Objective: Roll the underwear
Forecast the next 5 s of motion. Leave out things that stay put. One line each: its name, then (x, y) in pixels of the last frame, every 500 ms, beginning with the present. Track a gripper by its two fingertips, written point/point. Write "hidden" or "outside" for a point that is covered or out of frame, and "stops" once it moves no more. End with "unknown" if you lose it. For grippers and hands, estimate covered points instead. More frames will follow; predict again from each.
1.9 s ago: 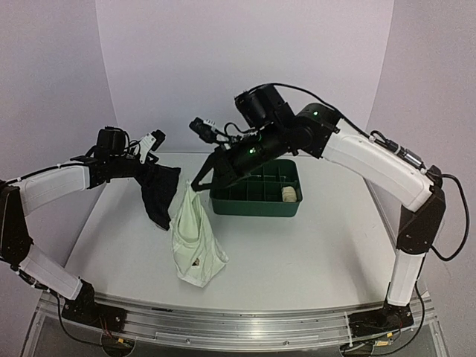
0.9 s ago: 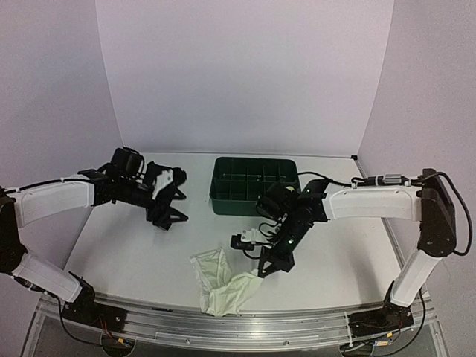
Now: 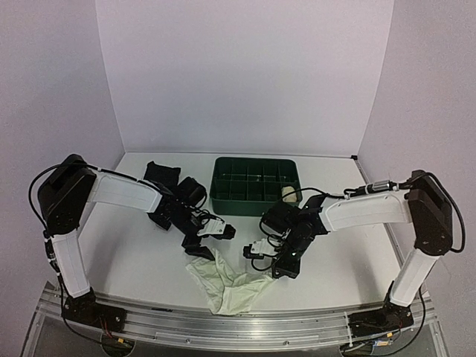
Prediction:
pale green underwear: (226, 286) (229, 284) (219, 258) (220, 235) (222, 226) (222, 225) (219, 223) (220, 222) (193, 216) (194, 231) (213, 249)
robot's left gripper: (220, 239)/(214, 259) (216, 257)/(215, 258) (214, 234)/(214, 234) (221, 192)/(221, 192) (221, 187)/(221, 187) (221, 184)/(222, 184) (224, 179)/(224, 179) (225, 179)/(225, 179) (199, 153)/(212, 161) (193, 135)/(203, 151) (174, 256)/(167, 275)
robot's right gripper: (274, 276)/(275, 276) (271, 262)/(271, 261) (269, 240)/(284, 217) (258, 223)/(279, 204) (240, 230)/(254, 208) (216, 214)/(231, 200) (204, 217)/(227, 212) (210, 215)/(219, 214) (185, 203)/(186, 203) (227, 222)/(228, 222) (249, 262)/(249, 262)

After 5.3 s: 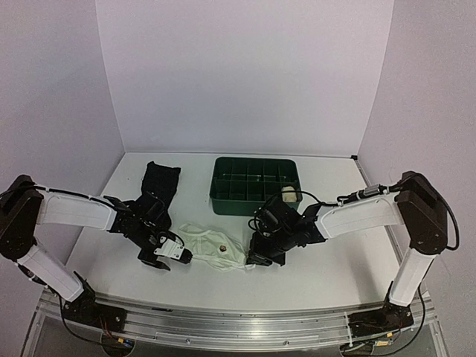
pale green underwear: (213, 248) (216, 247) (218, 246) (217, 236) (215, 200) (213, 188) (209, 212) (207, 244) (204, 277) (203, 277) (208, 273)
robot's left gripper: (176, 251)/(169, 269) (189, 245)/(183, 257) (190, 239)/(185, 249) (186, 234)/(186, 234) (185, 147)/(185, 147) (181, 162)/(181, 162) (169, 259)/(169, 260) (163, 301)/(158, 310) (173, 282)/(163, 295) (190, 233)/(189, 242) (189, 231)/(187, 240)
robot's right gripper: (248, 262)/(248, 262) (248, 264)/(248, 264) (245, 258)/(246, 258) (248, 253)/(248, 253) (244, 174)/(244, 174) (251, 178)/(251, 179) (248, 257)/(248, 257) (246, 285)/(252, 286) (261, 269)/(270, 267) (250, 277)/(250, 277) (258, 243)/(258, 243)

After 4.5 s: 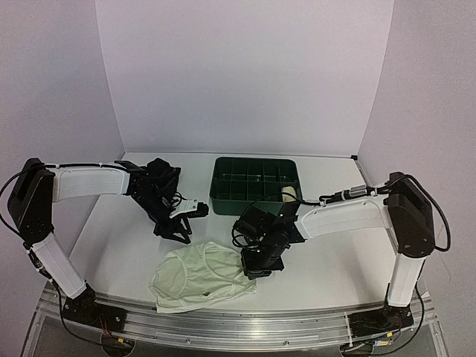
pale green underwear: (203, 277) (208, 273) (213, 269) (210, 264) (208, 260) (205, 260) (202, 259) (202, 258) (203, 258) (205, 259) (207, 259)
robot's left gripper: (190, 233)/(189, 242) (189, 231)/(187, 240) (194, 238)/(190, 249) (208, 245)/(204, 254) (192, 243)/(191, 251) (182, 247)/(182, 255) (183, 247)/(183, 255) (184, 246)/(183, 254) (184, 245)/(184, 253) (187, 238)/(184, 253) (179, 251)/(167, 272)
robot's right gripper: (250, 277)/(250, 277) (258, 243)/(258, 243) (246, 230)/(247, 230) (265, 255)/(265, 255) (248, 232)/(248, 232) (233, 231)/(238, 227) (206, 314)/(207, 303) (208, 308)/(210, 300) (222, 306)/(222, 306) (225, 304)/(225, 303) (219, 305)/(219, 304)

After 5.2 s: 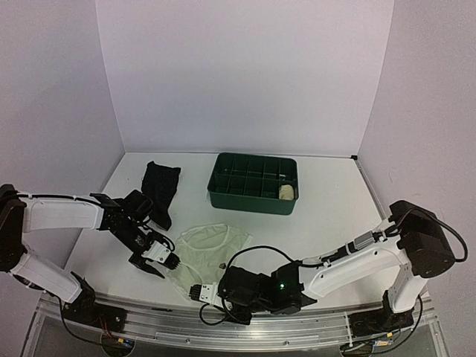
pale green underwear: (208, 260) (210, 260) (211, 259) (213, 260) (207, 260) (209, 254) (210, 250) (210, 246) (211, 243) (213, 243) (217, 243)
robot's left gripper: (174, 260)/(164, 276) (172, 263)/(162, 274) (170, 265)/(170, 266) (170, 262)/(170, 262) (171, 267)/(171, 267) (168, 254)/(168, 254) (172, 245)/(172, 245) (176, 236)/(176, 236) (176, 238)/(176, 238) (181, 226)/(181, 226) (187, 223)/(187, 223)
robot's right gripper: (218, 305)/(218, 305) (219, 304)/(219, 304) (218, 302)/(218, 301) (222, 297)/(222, 297) (237, 247)/(237, 246) (237, 232)/(237, 232) (243, 233)/(243, 233) (241, 232)/(247, 227) (231, 220)/(239, 214) (229, 233)/(233, 230) (231, 238)/(237, 235)

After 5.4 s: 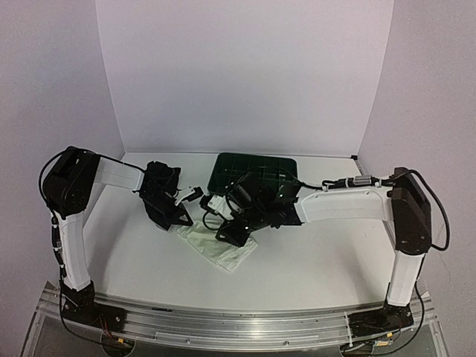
pale green underwear: (219, 243) (220, 243) (221, 245) (223, 247) (223, 247) (223, 247) (224, 245) (224, 247) (223, 252) (222, 256) (224, 256)
robot's left gripper: (191, 223)/(191, 223) (191, 223)/(191, 224) (191, 222)/(191, 222) (196, 223)/(196, 224) (194, 218)/(197, 225) (191, 211)/(193, 217) (188, 229)/(189, 235) (183, 234)/(185, 243) (212, 212)/(210, 227) (234, 228)/(231, 243) (223, 222)/(223, 234)
robot's right gripper: (217, 239)/(223, 229) (219, 266)/(221, 258) (226, 274)/(227, 274) (220, 276)/(222, 268) (239, 239)/(251, 231) (249, 250)/(264, 246) (256, 247)/(257, 246) (252, 252)/(252, 251) (249, 252)/(250, 251) (251, 251)/(252, 251) (255, 255)/(266, 249)

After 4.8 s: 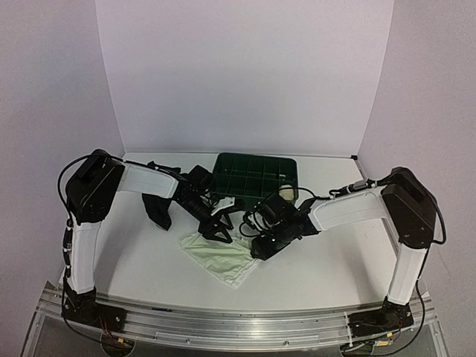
robot's left gripper: (231, 228)/(230, 241) (204, 209)/(205, 221) (189, 232)/(192, 241) (192, 233)/(194, 236) (193, 235)/(194, 236) (197, 216)/(200, 220) (221, 248)/(223, 249) (220, 254)/(224, 254) (220, 245)/(224, 245) (210, 236)/(214, 235) (191, 238)/(197, 236)
robot's right gripper: (252, 255)/(260, 250) (238, 241)/(253, 231) (241, 243)/(242, 242) (240, 237)/(240, 237) (227, 244)/(227, 244) (237, 242)/(238, 242) (244, 245)/(244, 245) (241, 246)/(242, 246) (233, 246)/(233, 245) stops

